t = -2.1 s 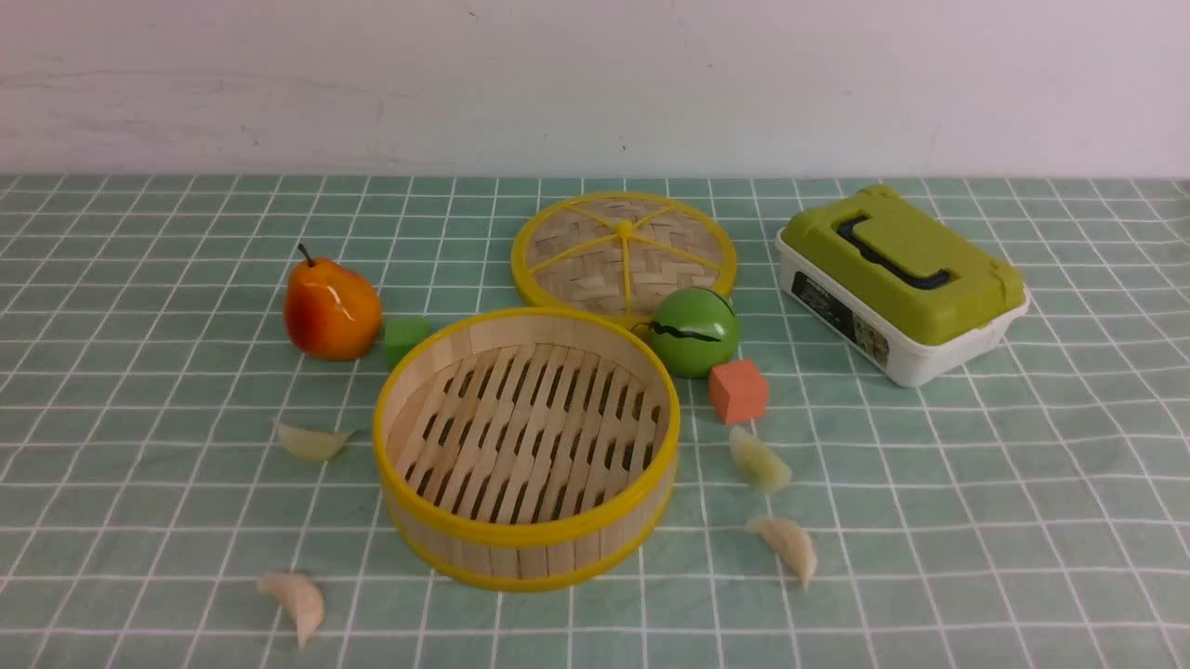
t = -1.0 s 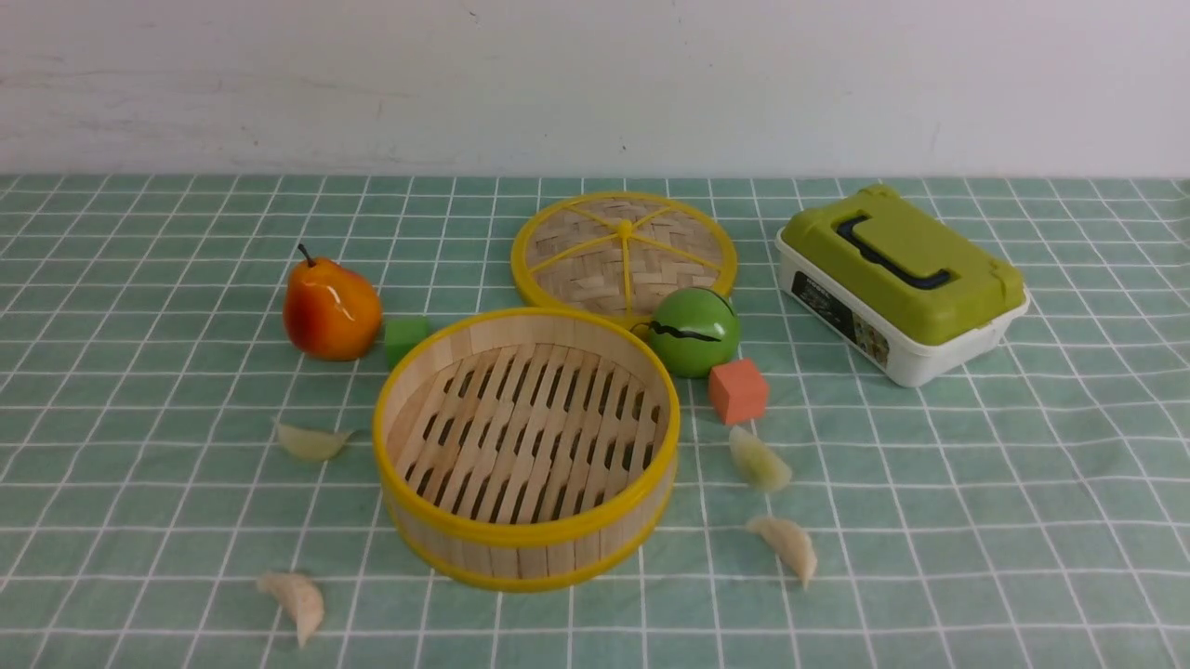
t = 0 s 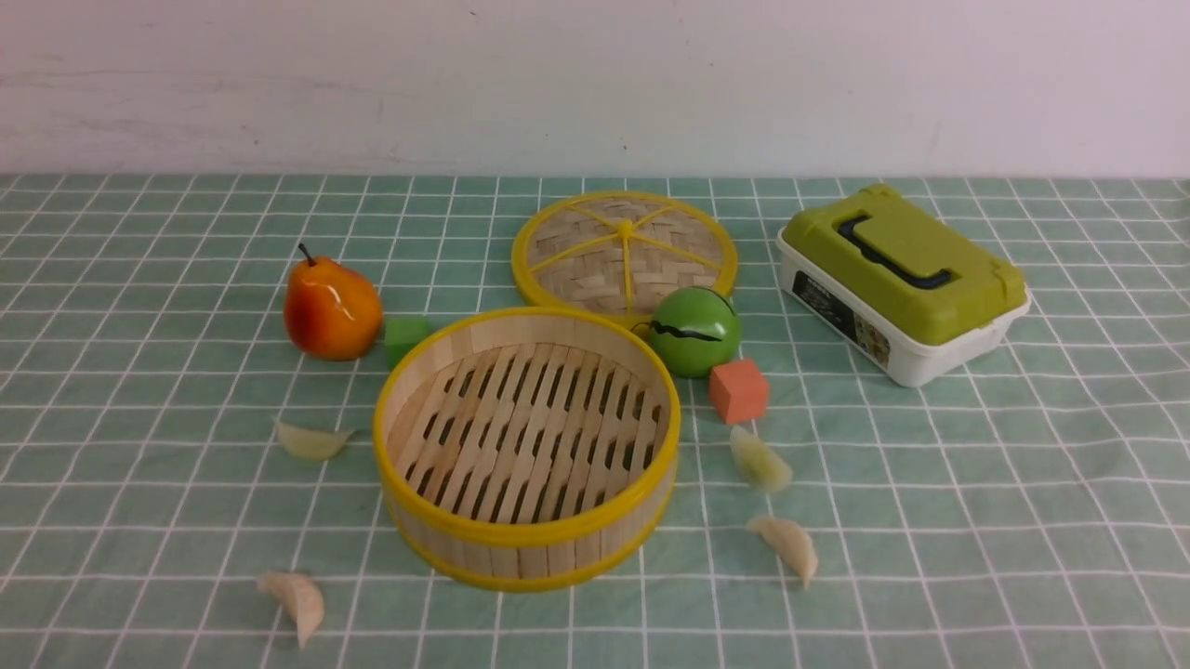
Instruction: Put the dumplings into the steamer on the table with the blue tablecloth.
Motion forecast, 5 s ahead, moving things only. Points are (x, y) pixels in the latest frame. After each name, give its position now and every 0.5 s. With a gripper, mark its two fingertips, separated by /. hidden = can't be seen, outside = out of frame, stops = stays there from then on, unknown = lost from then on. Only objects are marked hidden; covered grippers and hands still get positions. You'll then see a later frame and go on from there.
white dumpling: (294, 602) (294, 602) (294, 602) (295, 603) (299, 599) (319, 498) (432, 383) (475, 398) stops
robot's left gripper: outside outside (209, 506)/(209, 506) (321, 564)/(342, 557) (266, 611)/(334, 592) (301, 476)/(335, 468) (456, 391)/(485, 385) (463, 395)/(516, 384) (243, 353)/(298, 339) (307, 437)/(333, 427) (320, 370)/(346, 364)
robot's right gripper: outside outside (1142, 541)/(1145, 541) (950, 632)/(952, 631) outside (921, 662)/(924, 659) (912, 644)/(917, 640) (909, 640)/(916, 636) (895, 631)/(903, 625) (890, 624)/(902, 618) (888, 621)/(901, 613)

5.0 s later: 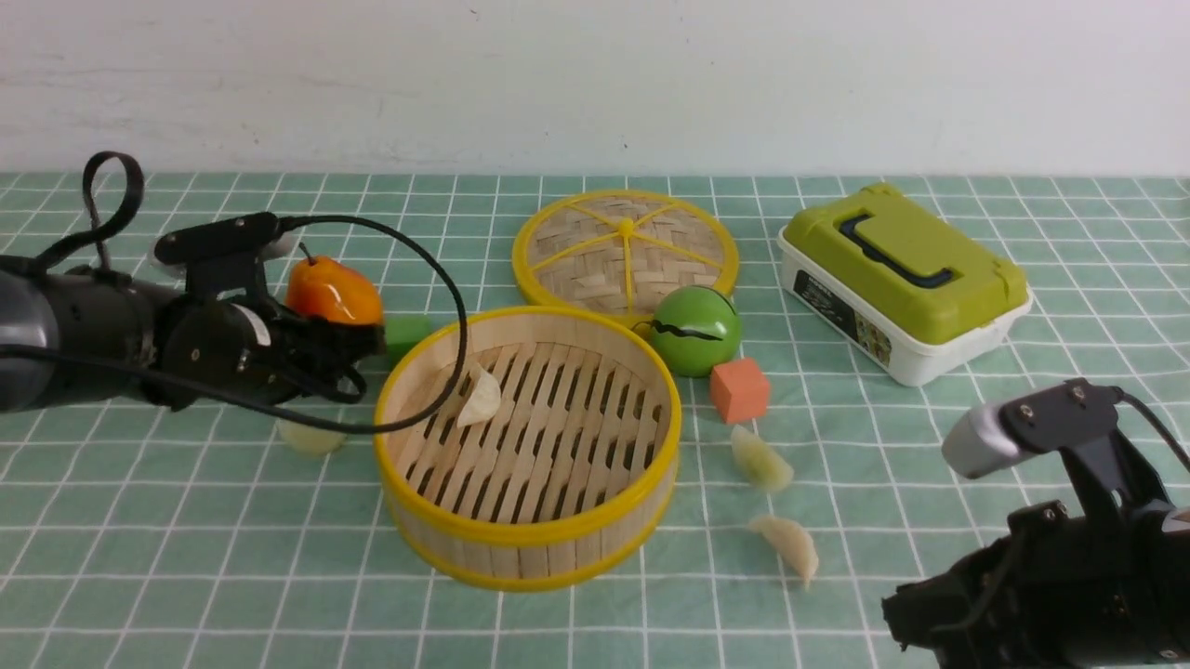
pale green dumpling: (309, 435) (316, 437) (297, 419) (278, 416) (279, 420) (273, 419) (273, 413) (268, 404) (304, 396) (338, 388) (338, 388)
robot's left gripper: (320, 370)/(346, 364) (290, 432)/(312, 426) (322, 372)/(339, 371) (260, 359)/(298, 348) (268, 423)/(331, 398) (225, 365)/(274, 351) (246, 426)/(307, 402) (263, 414)/(293, 403) (412, 315)/(412, 315) (347, 315)/(364, 307) (300, 376)/(357, 346)

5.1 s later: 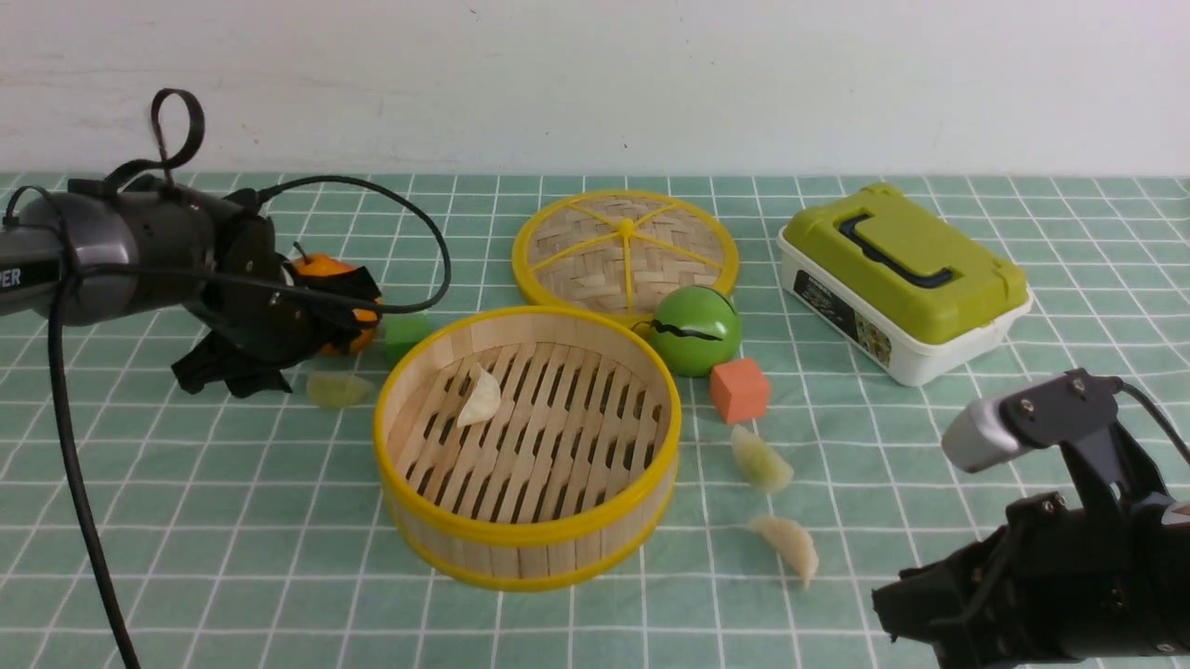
pale green dumpling: (338, 388) (337, 391) (333, 398) (329, 405) (412, 362) (519, 352) (565, 397) stops
white dumpling: (786, 546) (786, 546) (786, 546) (786, 546) (786, 546) (786, 546) (786, 546) (786, 546) (789, 548) (689, 473) (569, 424)
robot's left gripper: (292, 373)/(348, 341) (300, 397)/(344, 367) (289, 375)/(324, 366) (305, 417)/(358, 405) (325, 357)/(351, 351) (568, 382)/(594, 378) (544, 404)/(599, 397) (476, 171)/(480, 172) (105, 420)/(105, 420) outside (21, 663)/(21, 663)
robot's right gripper: (878, 612)/(904, 597) (871, 608)/(900, 594) (870, 610)/(899, 596) (870, 610)/(898, 596) (870, 609)/(899, 594) (870, 605)/(899, 590) (870, 606)/(899, 591) (818, 574)/(847, 558) (764, 553)/(808, 522) (799, 518)/(823, 504) (494, 428)/(522, 420)

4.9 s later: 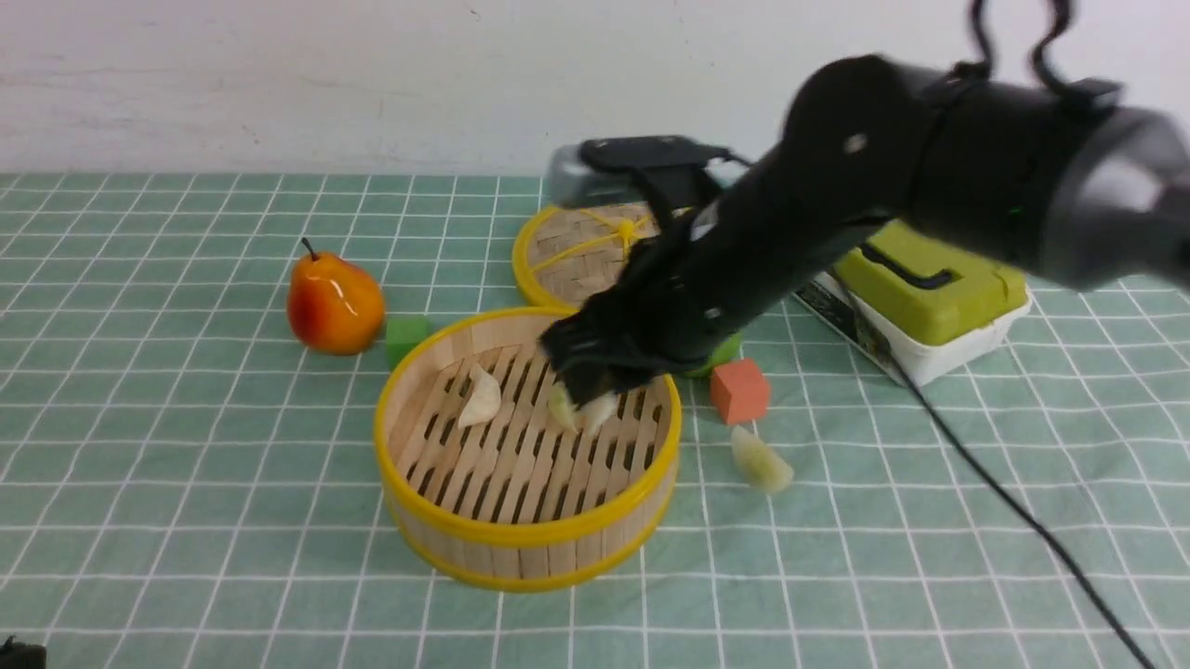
white dumpling: (595, 401) (508, 475) (496, 474) stops
pale green dumpling: (759, 461) (759, 461) (759, 461) (759, 461) (762, 461) (683, 422) (578, 458) stops
robot's left gripper: (27, 661)/(27, 661) (20, 660)/(20, 660) (24, 651)/(24, 651) (23, 639)/(24, 639) (21, 635)/(23, 635) stops
robot's right gripper: (565, 389)/(592, 382) (483, 473)/(518, 469) (505, 370)/(573, 358) (737, 440)/(794, 419) (731, 477)/(761, 467) (618, 362)/(651, 355) (542, 458)/(593, 450) (580, 280)/(663, 250) (914, 340)/(968, 299) (1058, 554)/(1058, 554) outside

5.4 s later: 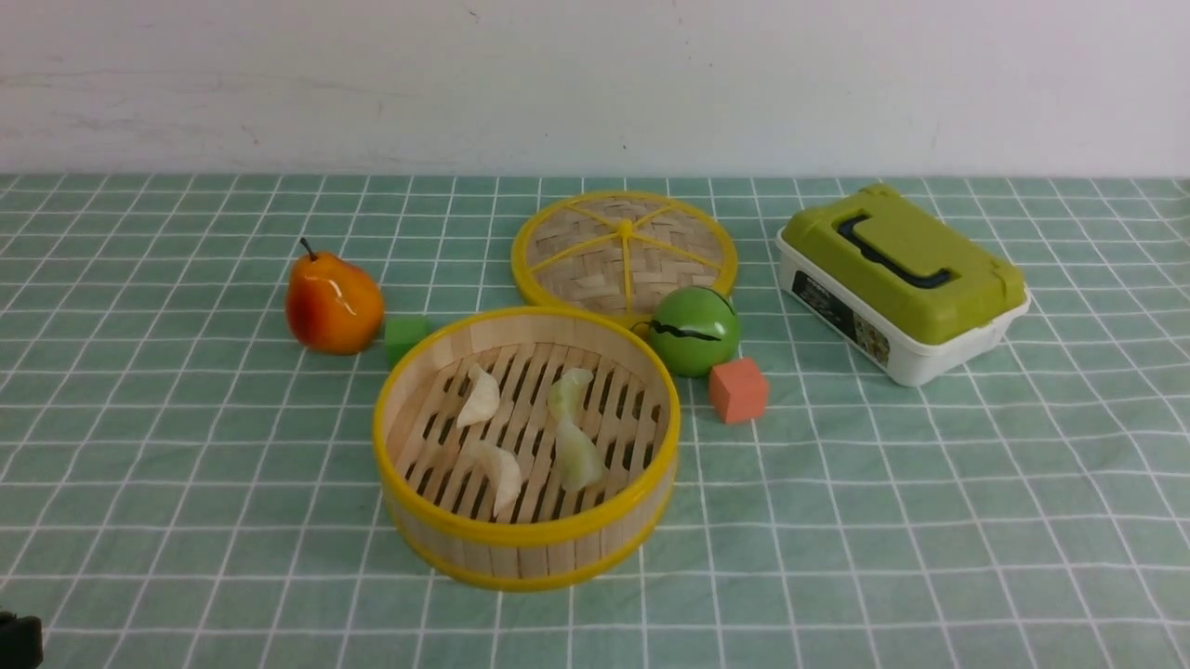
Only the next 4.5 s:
robot's left gripper: (14, 629)/(29, 632) (12, 629)/(30, 632) (11, 628)/(31, 633) (10, 628)/(32, 633) (9, 628)/(33, 633) outside outside outside stops

